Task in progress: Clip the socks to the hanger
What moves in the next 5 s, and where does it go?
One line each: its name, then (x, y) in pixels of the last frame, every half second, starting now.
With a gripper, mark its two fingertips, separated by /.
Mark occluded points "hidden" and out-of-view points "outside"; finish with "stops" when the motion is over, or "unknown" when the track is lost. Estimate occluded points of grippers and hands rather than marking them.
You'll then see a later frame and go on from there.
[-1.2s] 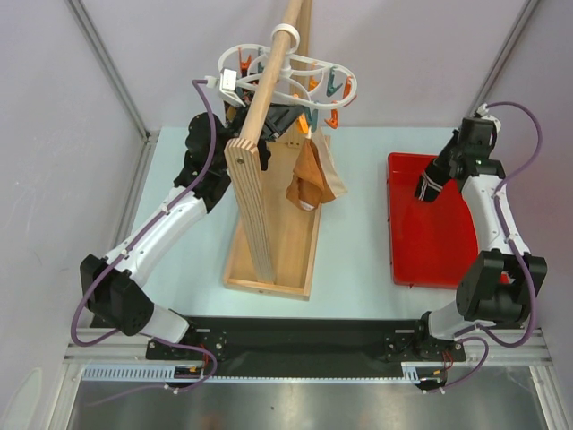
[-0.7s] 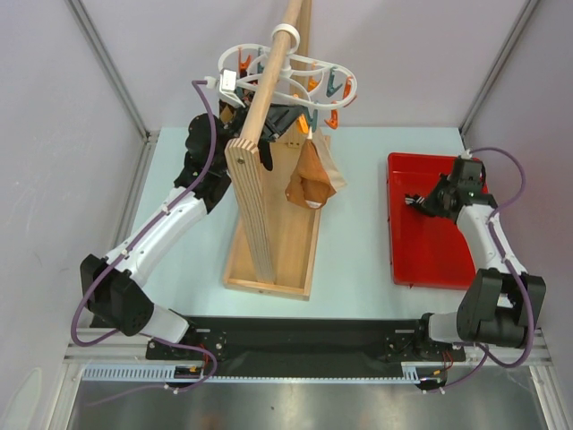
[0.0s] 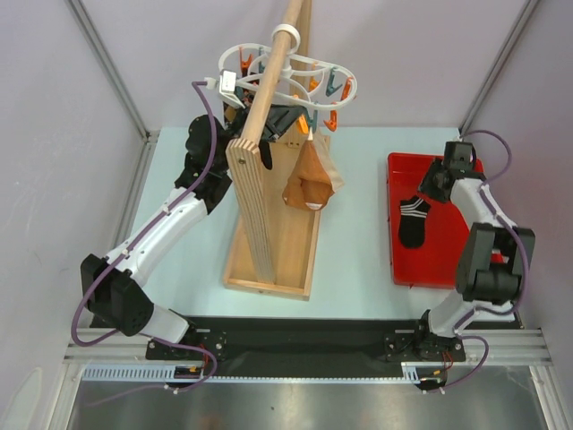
black sock with white stripes: (413, 221) (413, 222) (414, 223) (421, 217) (418, 215) (418, 215) (418, 215) (418, 216) (415, 215) (392, 196) (325, 205)
robot's right gripper: (421, 191)/(431, 196) (417, 203)/(425, 206) (420, 209)/(421, 209) (432, 198)/(432, 198) (439, 179)/(440, 179) (409, 199)/(418, 203) (411, 204)/(421, 207) (413, 212)/(425, 216) (416, 213)/(416, 213) (397, 196)/(397, 196) (326, 208)/(326, 208)

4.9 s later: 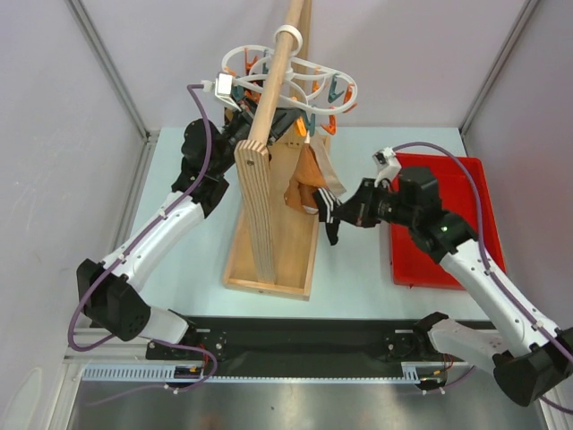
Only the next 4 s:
black sock with white stripes: (329, 212) (311, 177) (309, 167) (308, 158) (306, 154) stops
robot's left gripper: (301, 110)/(301, 110) (301, 110)/(301, 110) (302, 112)/(302, 112) (301, 113)/(301, 113) (301, 114)/(301, 114) (298, 132)/(306, 128) (270, 147)/(285, 141) (218, 169)/(240, 166) (212, 241)/(230, 239)
robot's right gripper: (335, 212)/(335, 212) (317, 177)/(317, 177) (314, 166)/(314, 166) (314, 160)/(314, 160) (311, 155)/(311, 155) (305, 155)/(306, 155) (305, 161)/(316, 163) (327, 190)/(350, 191) (354, 246)/(381, 250)

